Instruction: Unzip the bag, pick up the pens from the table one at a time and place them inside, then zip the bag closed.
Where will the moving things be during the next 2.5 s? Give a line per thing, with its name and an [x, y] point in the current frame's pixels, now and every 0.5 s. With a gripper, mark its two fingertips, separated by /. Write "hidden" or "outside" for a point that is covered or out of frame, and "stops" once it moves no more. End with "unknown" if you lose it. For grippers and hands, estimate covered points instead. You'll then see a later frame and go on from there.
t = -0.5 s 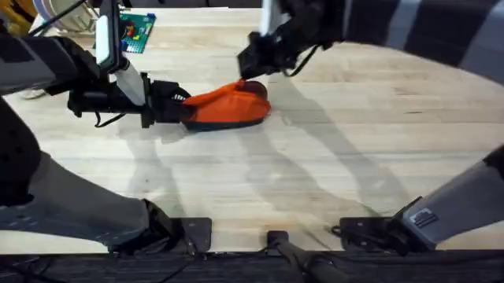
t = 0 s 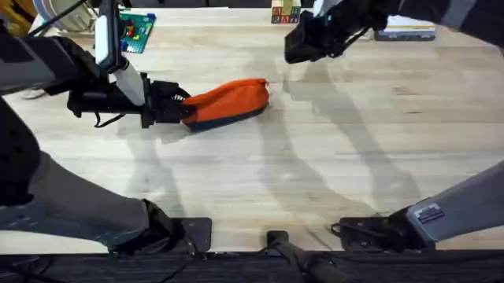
left gripper: [194, 101]/[196, 109] [194, 101]/[196, 109] [194, 99]/[196, 112] [193, 88]/[198, 123] [187, 73]/[196, 112] [168, 31]/[187, 79]
right gripper: [289, 64]/[286, 59] [287, 51]/[285, 46] [285, 41]/[284, 36] [289, 41]/[287, 36] [305, 50]/[303, 43] [332, 53]/[329, 45]

